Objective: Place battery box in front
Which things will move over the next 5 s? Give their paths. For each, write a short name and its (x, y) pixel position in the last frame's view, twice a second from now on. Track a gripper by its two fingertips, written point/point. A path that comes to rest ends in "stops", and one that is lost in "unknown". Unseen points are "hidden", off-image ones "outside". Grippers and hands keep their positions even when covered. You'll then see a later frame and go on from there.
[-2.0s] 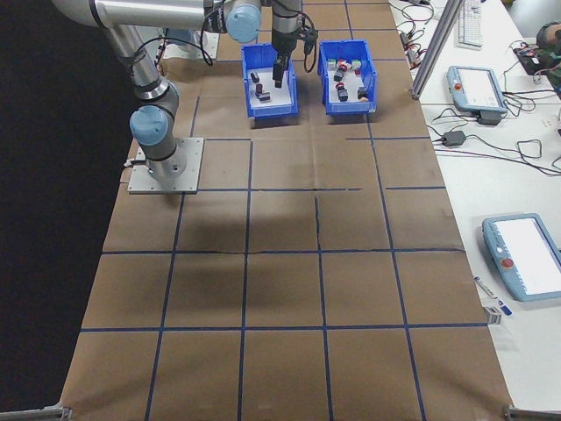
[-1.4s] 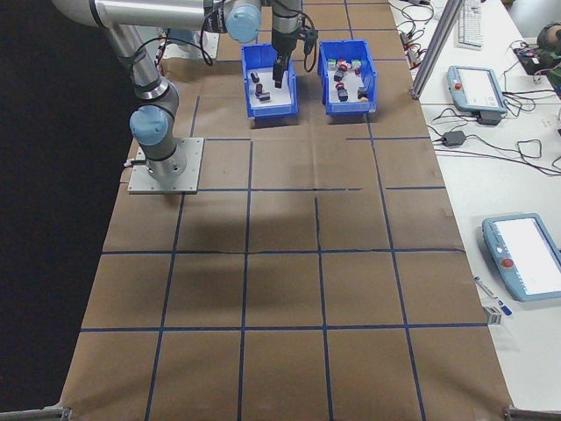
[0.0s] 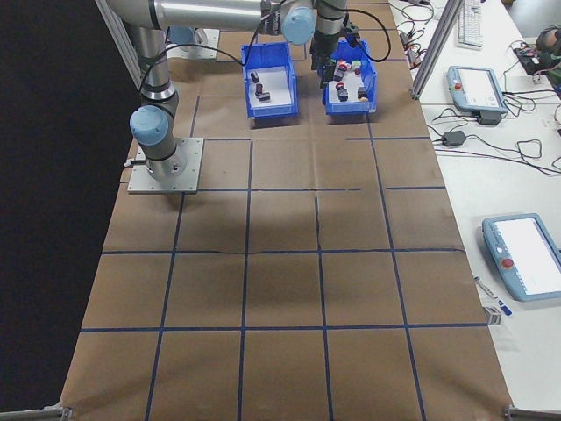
blue bin with dark batteries: (269, 80) (269, 80) (269, 80) (269, 80) (269, 80) (269, 80) (269, 80) (271, 79) (272, 78) (277, 73) (291, 59)
blue bin with colored push buttons: (348, 77) (348, 77) (348, 77) (348, 77) (348, 77) (348, 77) (349, 77) (352, 75) (355, 72) (363, 79) (379, 100)
right gripper: (324, 87)/(317, 74) (352, 72)/(332, 62) (354, 48)/(329, 43) (344, 44)/(319, 44) (341, 51)/(316, 52) (339, 60)/(315, 61) (336, 65)/(314, 66) (336, 62)/(321, 63) (337, 59)/(327, 59) (342, 64)/(335, 64) (353, 84)/(347, 84)
left gripper: outside outside outside (231, 50)/(255, 49) (229, 56)/(253, 55) (228, 63)/(251, 62) (229, 68)/(251, 66) (235, 67)/(250, 66) (240, 66)/(250, 65) (249, 60)/(255, 59) (263, 45)/(269, 44)

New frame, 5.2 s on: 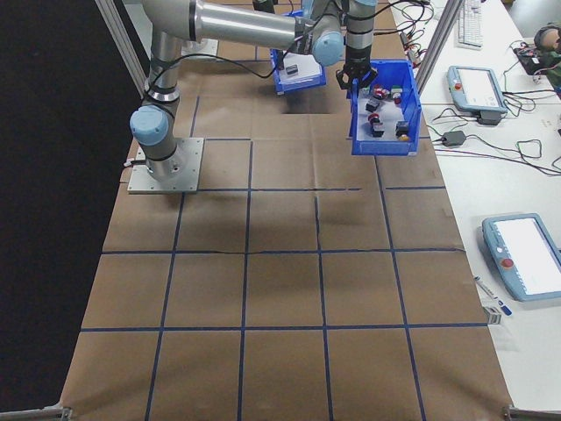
blue bin with dark batteries: (296, 54) (315, 54) (334, 54) (342, 63) (345, 77) (346, 85) stops
blue bin with colored push buttons: (385, 108) (359, 115) (332, 123) (324, 126) (324, 126) (323, 126) (323, 126) (308, 128) (288, 127) (278, 117) (268, 107)
right gripper: (358, 92)/(352, 92) (331, 100)/(325, 100) (304, 108)/(298, 108) (296, 111)/(289, 111) (296, 111)/(289, 111) (295, 111)/(288, 111) (295, 111)/(288, 111) (281, 111)/(275, 111) (263, 108)/(257, 108) (254, 99)/(248, 99) (246, 90)/(240, 89)
left gripper: (268, 39)/(274, 39) (286, 41)/(293, 40) (305, 42)/(311, 41) (312, 49)/(321, 48) (315, 59)/(328, 59) (314, 58)/(331, 58) (306, 40)/(328, 40) (242, 33)/(263, 33) (168, 33)/(188, 32) outside outside

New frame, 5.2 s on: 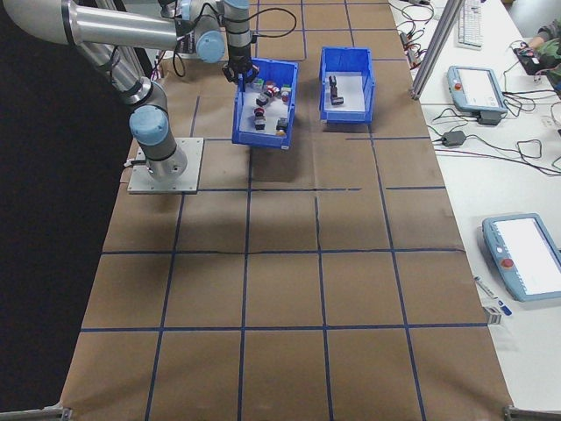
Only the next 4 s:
blue bin with colored push buttons: (265, 103) (265, 95) stops
right gripper: (243, 86)/(237, 85) (243, 79)/(237, 79) (245, 74)/(234, 75) (248, 70)/(229, 72) (257, 72)/(235, 69) (270, 78)/(253, 66) (280, 79)/(269, 67) (289, 80)/(284, 68) (296, 81)/(296, 69)

